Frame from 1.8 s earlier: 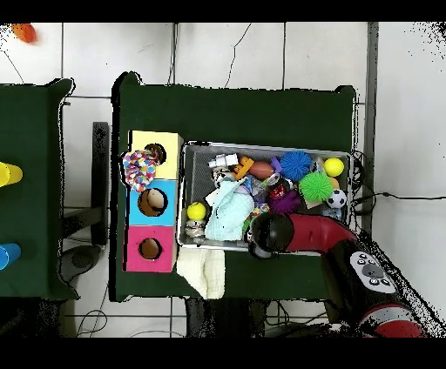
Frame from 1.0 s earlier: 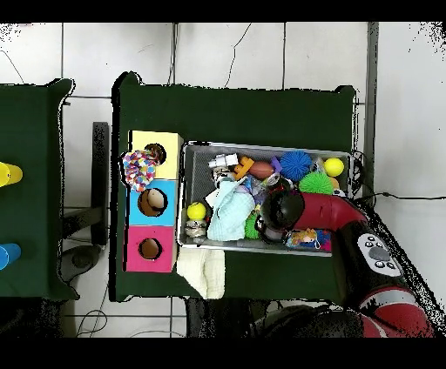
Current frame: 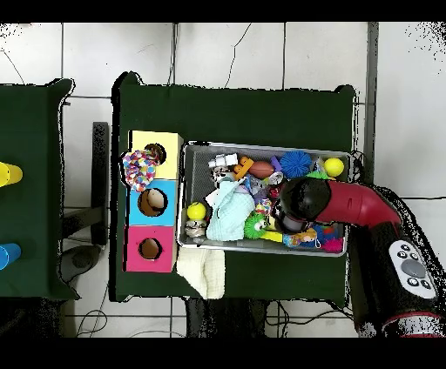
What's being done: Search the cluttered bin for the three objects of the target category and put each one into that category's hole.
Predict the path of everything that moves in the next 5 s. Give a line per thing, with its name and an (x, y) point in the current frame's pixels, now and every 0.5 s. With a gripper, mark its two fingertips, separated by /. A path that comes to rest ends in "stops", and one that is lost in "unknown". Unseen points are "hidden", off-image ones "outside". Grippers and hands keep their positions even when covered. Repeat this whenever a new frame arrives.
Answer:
gripper: (282, 217)/(295, 223) (287, 217)/(300, 223) (271, 220)/(283, 225) (257, 221)/(270, 226) (252, 221)/(264, 224) (254, 218)/(266, 222) (257, 215)/(269, 219) (262, 213)/(273, 217) (262, 212)/(274, 216) (263, 209)/(275, 213) (264, 208)/(276, 211)

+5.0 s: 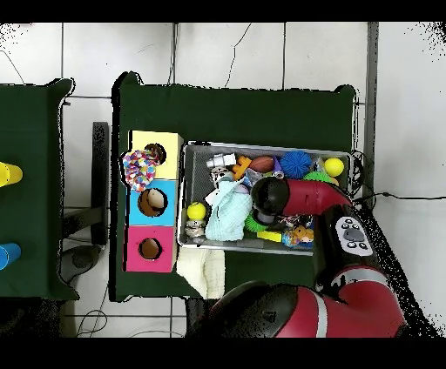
light blue cloth: (228, 212) (228, 212) (227, 212) (226, 212) (223, 211) (218, 210) (217, 210) (217, 210) (217, 210) (216, 210) (213, 210)
white baseball: (241, 193) (241, 193) (240, 193) (239, 193) (237, 193) (235, 193) (235, 193) (235, 193) (235, 193) (234, 193) (231, 194)
gripper: (264, 208)/(276, 211) (264, 208)/(276, 211) (263, 207)/(275, 210) (259, 208)/(271, 211) (250, 209)/(262, 212) (247, 207)/(259, 210) (247, 207)/(259, 209) (247, 207)/(259, 210) (247, 206)/(257, 209) (251, 207)/(251, 207) (245, 211)/(245, 211)

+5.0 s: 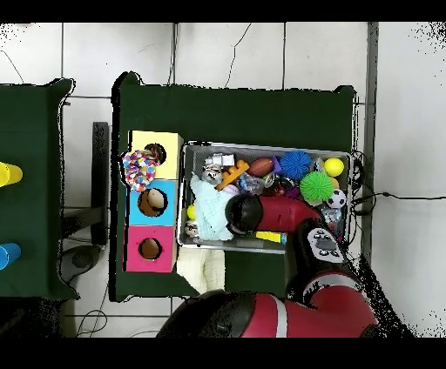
light blue cloth: (213, 210) (205, 209) (199, 209) (197, 209) (195, 209) (192, 209) (192, 210) (197, 211) (200, 211) stops
green spiky ball with face: hidden (227, 230) (218, 230) (212, 229) (212, 230) (216, 231) hidden hidden hidden hidden (229, 229)
gripper: (240, 214)/(240, 214) (227, 220)/(227, 220) (216, 217)/(216, 217) (212, 213)/(213, 213) (208, 209)/(218, 216) (200, 209)/(211, 216) (206, 216)/(217, 222) (233, 231)/(245, 237) (250, 233)/(262, 239) (260, 230)/(272, 236) (268, 224)/(279, 231)

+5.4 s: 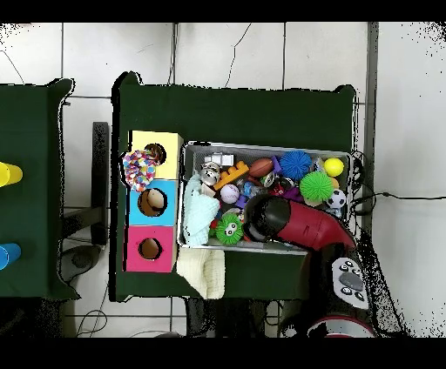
small polka-dot plush toy: hidden hidden hidden hidden hidden hidden hidden hidden (210, 203) (199, 195) hidden
gripper: (263, 217)/(274, 225) (243, 212)/(254, 219) (240, 212)/(251, 219) (242, 211)/(252, 218) (247, 216)/(247, 216) (245, 215)/(245, 215) (245, 218)/(245, 218) (245, 220)/(245, 220) (234, 208)/(234, 208) (214, 197)/(214, 197) (199, 189)/(199, 189)

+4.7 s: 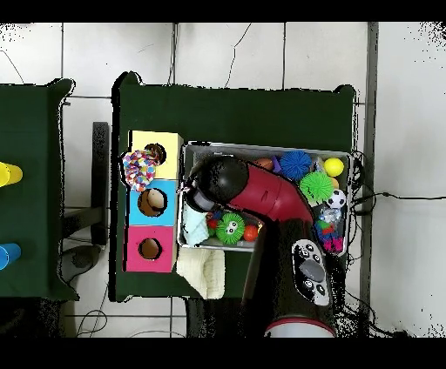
gripper: (209, 193)/(209, 193) (190, 186)/(190, 186) (156, 175)/(156, 175) (131, 158)/(131, 158) (150, 155)/(150, 155) (160, 156)/(160, 156) (152, 155)/(152, 155) (156, 157)/(156, 157) (164, 160)/(164, 160) (165, 158)/(165, 158) (161, 155)/(165, 158)

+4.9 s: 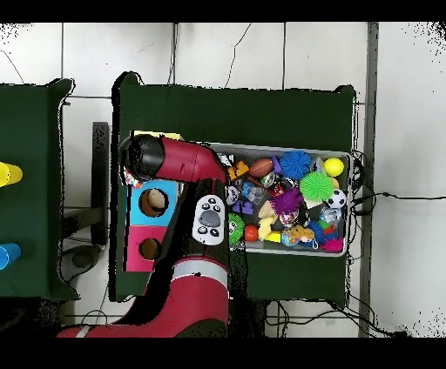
gripper: (161, 155)/(165, 158) (160, 154)/(165, 158) (156, 154)/(163, 159) (151, 153)/(162, 162) (156, 150)/(168, 160) (177, 150)/(189, 160) (209, 153)/(221, 163) (235, 165)/(246, 175) (239, 187)/(250, 197) (232, 200)/(243, 209) (238, 204)/(248, 212)

